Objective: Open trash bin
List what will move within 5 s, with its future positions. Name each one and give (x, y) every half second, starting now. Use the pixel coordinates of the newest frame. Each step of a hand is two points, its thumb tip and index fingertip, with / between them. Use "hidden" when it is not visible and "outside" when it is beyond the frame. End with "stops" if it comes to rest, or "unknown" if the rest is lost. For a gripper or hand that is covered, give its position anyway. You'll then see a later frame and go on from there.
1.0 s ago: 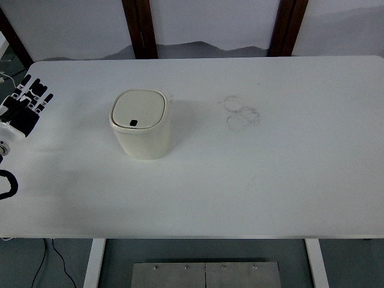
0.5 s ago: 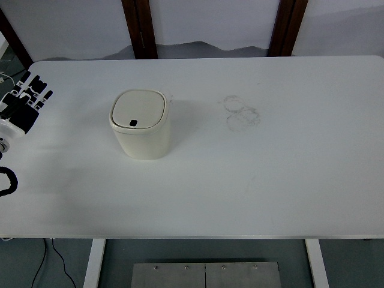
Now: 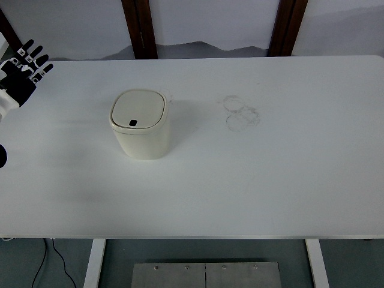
small cream trash bin: (140, 124) (140, 124) (140, 124) (140, 124) (140, 124) (140, 124) (140, 119) (140, 113) stops
black and white robot hand: (47, 56)/(52, 65) (104, 52)/(103, 45) (129, 106)/(131, 85) (136, 131)/(141, 105) (131, 147)/(138, 119) (131, 147)/(137, 120) (135, 111)/(140, 91) (124, 49)/(127, 37) (81, 26)/(83, 25) (44, 49)/(49, 58) (33, 81)/(40, 88)

